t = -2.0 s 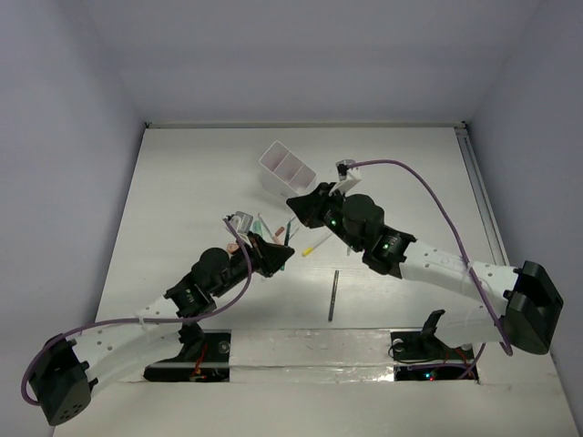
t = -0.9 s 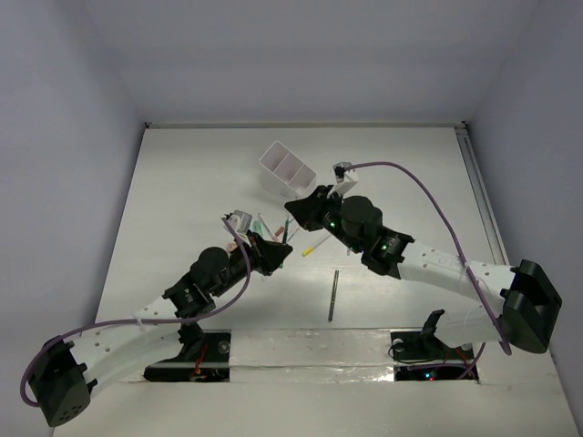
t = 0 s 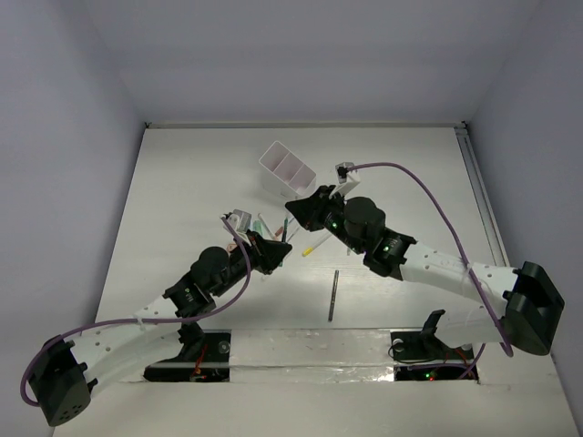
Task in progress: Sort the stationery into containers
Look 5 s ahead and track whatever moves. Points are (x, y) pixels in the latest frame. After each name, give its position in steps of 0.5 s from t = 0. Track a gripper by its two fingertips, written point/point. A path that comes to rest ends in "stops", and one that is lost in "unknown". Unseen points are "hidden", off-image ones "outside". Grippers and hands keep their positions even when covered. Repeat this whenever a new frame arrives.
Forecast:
dark green pen with clear cap: (283, 239) (281, 236) (281, 235) (281, 234) (279, 234) (277, 234) (275, 235) (278, 233) (281, 226) (281, 221) (283, 219)
robot's left gripper: (287, 243)/(290, 244) (285, 240)/(288, 241) (285, 237)/(288, 238) (285, 237)/(288, 238) (282, 236)/(285, 237) (280, 237)/(283, 238) (276, 239)/(279, 240) (282, 239)/(285, 240) (286, 229)/(288, 230) (286, 224)/(288, 226) (289, 230)/(291, 231)
robot's right gripper: (287, 203)/(288, 203) (283, 207)/(283, 207) (283, 207)/(284, 207) (281, 207)/(282, 207) (279, 209)/(280, 208) (277, 211)/(278, 211) (274, 213)/(274, 213) (275, 212)/(276, 212) (277, 213)/(283, 211) (278, 220)/(288, 217) (274, 221)/(278, 220)

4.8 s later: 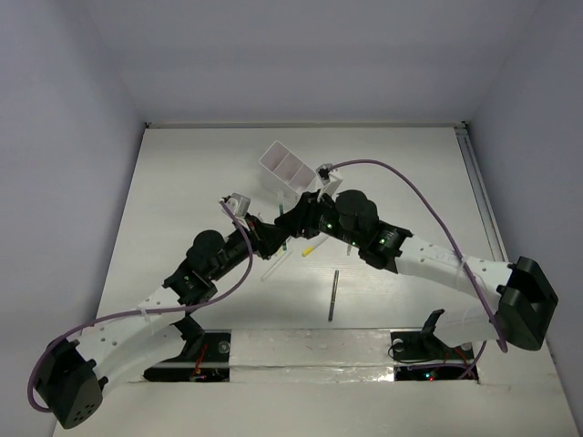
dark green pen with clear cap: (282, 221) (284, 215) (284, 183) (282, 155) (277, 141) (277, 146) (276, 158) stops
robot's left gripper: (288, 227)/(291, 229) (288, 230)/(291, 231) (267, 228)/(279, 232) (257, 235)/(267, 236) (262, 241)/(271, 241) (265, 241)/(273, 242) (270, 241)/(274, 242) (285, 242)/(287, 243) (327, 252)/(329, 253) (329, 279)/(334, 281) (335, 275)/(342, 277)
robot's right gripper: (274, 221)/(281, 219) (276, 218)/(277, 218) (284, 176)/(284, 176) (276, 153)/(277, 153) (275, 135)/(275, 135) (273, 140)/(275, 140) (269, 146)/(286, 145) (305, 157)/(305, 157) (337, 196)/(337, 196) (348, 207)/(356, 207) (348, 207)/(356, 207)

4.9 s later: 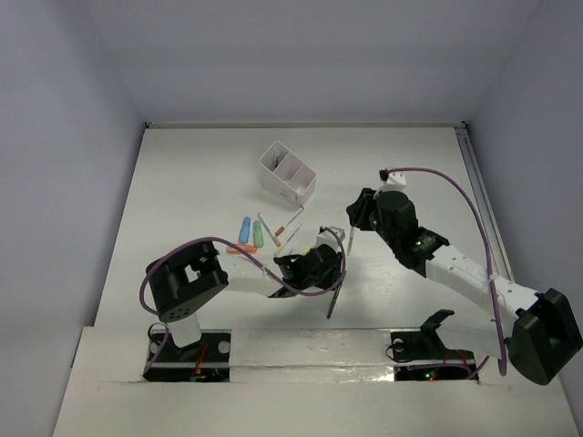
dark grey pen: (336, 294) (338, 294) (339, 294) (341, 294) (331, 275) (307, 230) hidden hidden hidden hidden hidden
robot's left gripper: (334, 276)/(341, 278) (336, 276)/(344, 279) (339, 279)/(348, 282) (349, 277)/(354, 279) (339, 275)/(342, 276) (309, 201)/(312, 201) (277, 143)/(281, 142) (268, 115)/(271, 114) (265, 116)/(268, 116) (267, 120)/(271, 120) (262, 127)/(278, 125)
robot's right gripper: (348, 207)/(356, 207) (349, 212)/(357, 212) (349, 212)/(357, 212) (351, 212)/(359, 212) (355, 215)/(371, 217) (353, 214)/(364, 215) (347, 216)/(356, 218) stops

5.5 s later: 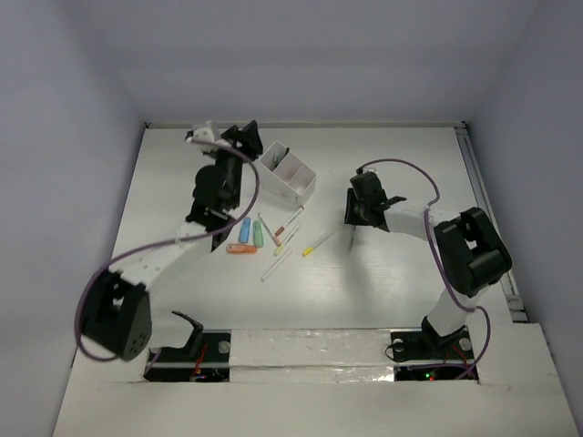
clear pen with teal grip: (354, 230) (366, 234) (375, 239) (376, 236) (344, 204) (304, 164) (277, 138) (275, 146) (278, 155) stops
robot's left gripper: (237, 125)/(254, 121) (225, 166)/(238, 162) (251, 201)/(263, 201) (243, 212)/(256, 214) (236, 216)/(252, 218) (250, 236)/(262, 237) (261, 253)/(269, 253) (263, 261)/(271, 260) (259, 260)/(269, 260) (273, 254)/(283, 255) (274, 254)/(287, 256)
robot's right gripper: (347, 218)/(353, 218) (346, 212)/(356, 213) (375, 224)/(389, 228) (375, 226)/(376, 227) (356, 198)/(357, 198) (290, 128)/(291, 128) (278, 119)/(279, 119) (269, 128)/(272, 129) (270, 125)/(287, 126) (312, 165)/(312, 165) (325, 196)/(340, 198)

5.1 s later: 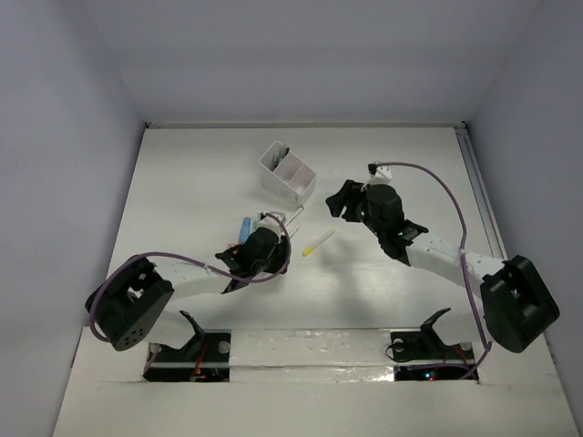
white marker: (276, 265) (280, 265) (285, 265) (291, 246) hidden hidden hidden hidden (306, 183) stops
robot's left gripper: (277, 256)/(288, 259) (289, 254)/(294, 255) (294, 253)/(298, 254) (290, 244)/(294, 245) (299, 166)/(303, 166) (311, 151)/(315, 152) (309, 144)/(312, 145) (307, 146)/(316, 147) (301, 146)/(307, 147) (292, 200)/(294, 200) (283, 229)/(289, 229)
robot's right gripper: (327, 199)/(343, 200) (335, 209)/(350, 211) (342, 210)/(357, 212) (343, 210)/(358, 212) (343, 213)/(358, 215) (337, 214)/(351, 215) (337, 215)/(350, 216) (335, 220)/(349, 221) (335, 227)/(338, 227) (319, 236)/(333, 238) (319, 232)/(330, 232)

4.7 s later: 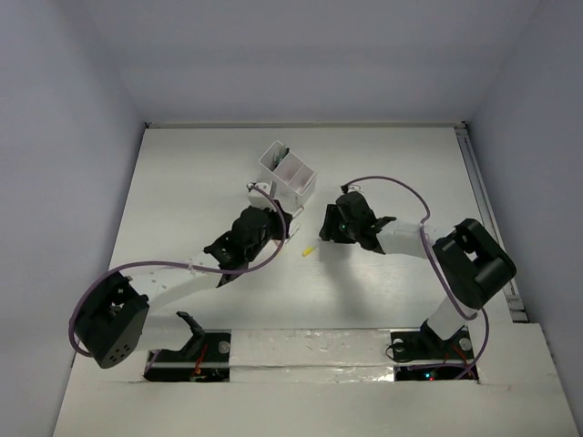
white marker with yellow cap: (318, 243) (318, 241) (324, 240) (323, 227) (304, 173) (305, 160) (307, 176) stops
robot's left gripper: (289, 214)/(291, 215) (278, 237)/(285, 237) (276, 240)/(283, 240) (276, 240)/(285, 240) (278, 238)/(287, 238) (279, 241)/(287, 241) (279, 241)/(288, 242) (285, 237)/(294, 238) (291, 229)/(300, 231) (294, 228)/(302, 230) (298, 226)/(302, 226)
robot's right gripper: (321, 234)/(333, 235) (318, 230)/(328, 230) (320, 228)/(325, 228) (320, 214)/(321, 214) (299, 145)/(300, 145) (307, 141)/(308, 141) (303, 149)/(314, 150) (319, 147)/(322, 147) (339, 187)/(349, 189) (345, 193)/(354, 195) (355, 196)/(355, 196)

